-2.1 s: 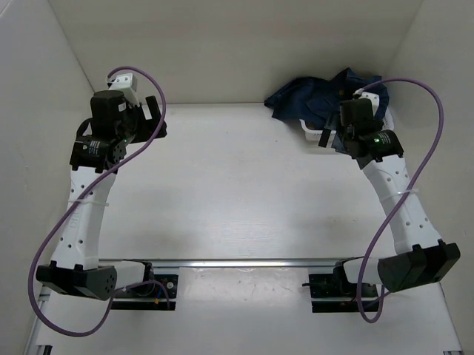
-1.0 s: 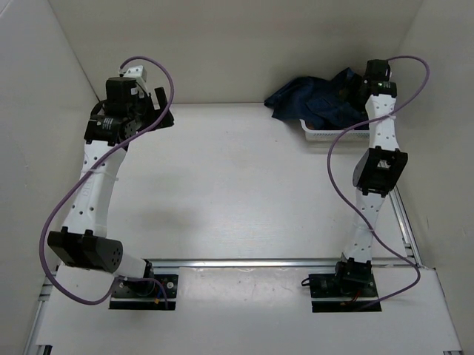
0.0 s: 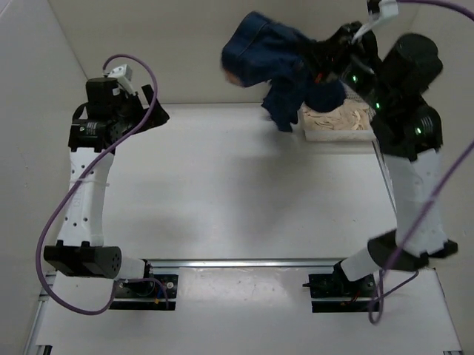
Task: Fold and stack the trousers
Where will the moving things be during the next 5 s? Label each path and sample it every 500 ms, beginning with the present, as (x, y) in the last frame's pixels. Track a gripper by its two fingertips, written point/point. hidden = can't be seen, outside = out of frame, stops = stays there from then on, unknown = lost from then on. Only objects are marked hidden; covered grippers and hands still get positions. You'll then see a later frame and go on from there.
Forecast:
dark blue denim trousers: (281, 70) (237, 192) (240, 200) (236, 188) (221, 137) (230, 117) (260, 167) (263, 171) (262, 170) (248, 169) (226, 167)
robot's left gripper: (143, 123)/(167, 115) (130, 143)/(154, 132) (177, 224)/(197, 214) (209, 230)/(211, 229) (184, 100)/(184, 100) (238, 160)/(249, 160) (216, 132)/(216, 132) (202, 152)/(222, 145) (202, 151)/(202, 151) (197, 134)/(197, 134) (178, 136)/(178, 136)
robot's right gripper: (299, 44)/(299, 44) (293, 168)/(318, 172) (263, 200)/(288, 199) (277, 240)/(295, 244) (250, 116)/(250, 116) (328, 133)/(351, 143) (335, 181)/(340, 185) (297, 211)/(310, 230) (284, 199)/(292, 212) (292, 141)/(292, 141) (278, 182)/(290, 186)

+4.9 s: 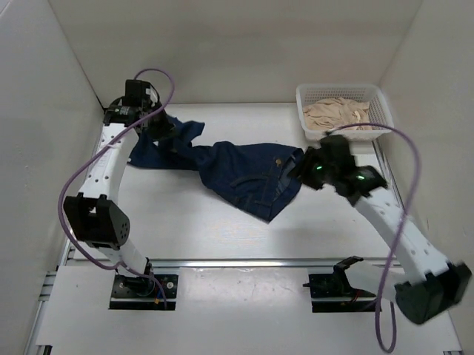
dark blue denim trousers: (226, 167) (227, 169) (227, 169) (227, 169) (226, 169) (226, 169) (226, 169) (240, 159) (259, 159) (262, 188) (262, 188)
robot's left gripper: (177, 134)/(177, 134) (179, 150)/(179, 150) (179, 150)/(179, 150) (178, 151)/(178, 151) (177, 144)/(177, 144) (177, 146)/(177, 146) (176, 146)/(176, 146) (172, 119)/(172, 119) (164, 191)/(183, 178) (194, 131)/(210, 127) (210, 157)/(211, 157)
robot's right gripper: (287, 174)/(295, 178) (250, 210)/(269, 220) (242, 188)/(254, 207) (255, 203)/(255, 203) (272, 180)/(274, 183) (242, 198)/(260, 196) (255, 202)/(255, 202) (302, 133)/(302, 133) (365, 193)/(365, 193) (359, 203)/(359, 203) (354, 204)/(354, 204)

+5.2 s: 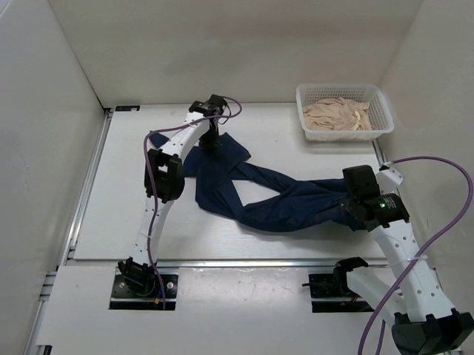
dark blue denim trousers: (262, 188) (265, 165) (263, 180) (264, 192) (265, 190) (267, 188) (256, 166) (262, 173) (269, 183) (267, 181) (264, 195)
robot's left gripper: (209, 154)/(209, 154) (131, 83)/(131, 83) (136, 197)/(151, 181) (132, 196)/(144, 182) (148, 224)/(161, 205) (156, 214)/(156, 214) (119, 138)/(119, 138) (137, 192)/(139, 188) (135, 210)/(147, 190) (138, 198)/(138, 198) (110, 197)/(118, 179)
robot's right gripper: (354, 203)/(354, 203) (359, 118)/(359, 118) (343, 202)/(365, 219) (330, 203)/(330, 203) (308, 234)/(321, 252) (326, 234)/(326, 234) (353, 148)/(353, 148) (351, 216)/(351, 216) (358, 212)/(358, 212) (357, 212)/(357, 212) (350, 204)/(364, 221)

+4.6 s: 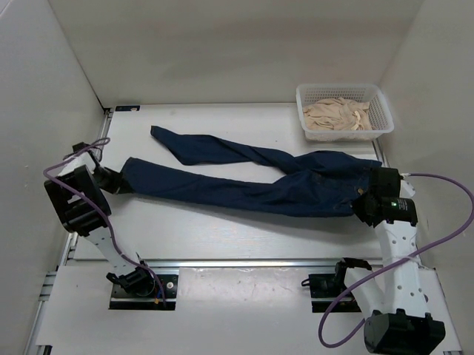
dark blue denim trousers: (267, 180) (264, 199) (263, 200) (261, 203) (259, 208) (258, 209) (258, 209) (258, 209) (258, 214) stops
robot's left gripper: (132, 191)/(132, 191) (106, 197)/(116, 176) (159, 159)/(159, 159) (162, 203)/(162, 203) (150, 206)/(153, 202) (151, 142)/(169, 130) (172, 145)/(173, 144) (178, 129)/(178, 129) (139, 122)/(158, 110) (152, 136)/(162, 131) (153, 168)/(173, 161)
robot's right gripper: (357, 211)/(357, 211) (351, 206)/(369, 227) (319, 180)/(319, 180) (292, 219)/(292, 219) (285, 235)/(287, 235) (299, 162)/(320, 171) (307, 161)/(327, 172) (308, 173)/(308, 173) (321, 180)/(321, 180) (317, 191)/(317, 191) (315, 191)/(315, 191)

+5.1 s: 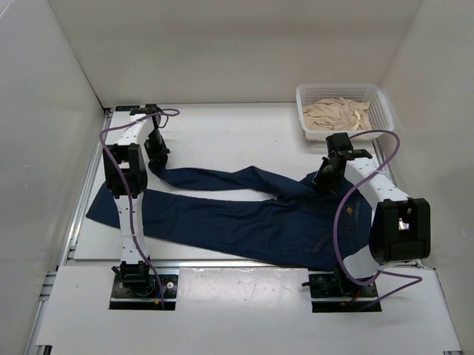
dark blue denim trousers: (258, 217) (257, 213) (258, 215) (258, 218) (259, 217) (262, 214) (263, 213) (263, 212) (261, 203) (261, 204) (262, 210)
robot's left gripper: (163, 169)/(164, 169) (167, 100)/(168, 100) (160, 153)/(161, 152) (149, 176)/(170, 166) (169, 157)/(169, 157) (140, 115)/(140, 115) (158, 173)/(178, 165) (176, 157)/(177, 157) (139, 90)/(139, 90) (140, 100)/(144, 94) (168, 128)/(168, 128)
robot's right gripper: (314, 191)/(314, 191) (321, 180)/(321, 180) (325, 192)/(325, 192) (324, 193)/(324, 193) (324, 181)/(324, 181) (334, 170)/(334, 170) (329, 182)/(329, 182) (328, 184)/(328, 184) (328, 183)/(328, 183) (329, 184)/(329, 184) (324, 189)/(333, 194)

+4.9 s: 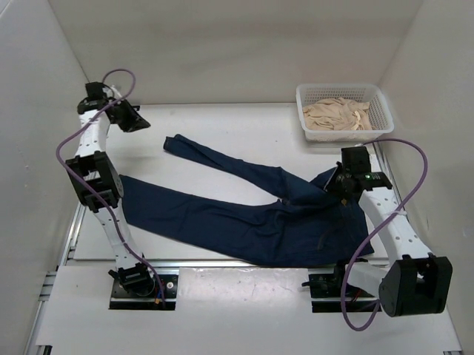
dark blue denim trousers: (262, 210) (262, 209) (262, 209) (262, 209) (259, 202) (253, 203) (248, 207) (248, 207) (248, 206) (250, 201) (252, 188)
robot's left gripper: (149, 125)/(151, 124) (186, 137)/(186, 137) (174, 138)/(195, 131) (173, 156)/(190, 150) (178, 149)/(178, 149) (150, 130)/(168, 119) (183, 149)/(205, 144) (187, 158)/(206, 155) (189, 153)/(189, 153) (178, 121)/(178, 121) (173, 112)/(173, 112)
robot's right gripper: (328, 191)/(328, 191) (337, 179)/(354, 190) (304, 155)/(315, 158) (280, 174)/(283, 174) (283, 151)/(283, 151) (287, 199)/(287, 199) (285, 198)/(285, 198) (283, 198)/(283, 198) (287, 178)/(312, 179) (328, 167)/(346, 183) (330, 166)/(330, 166)

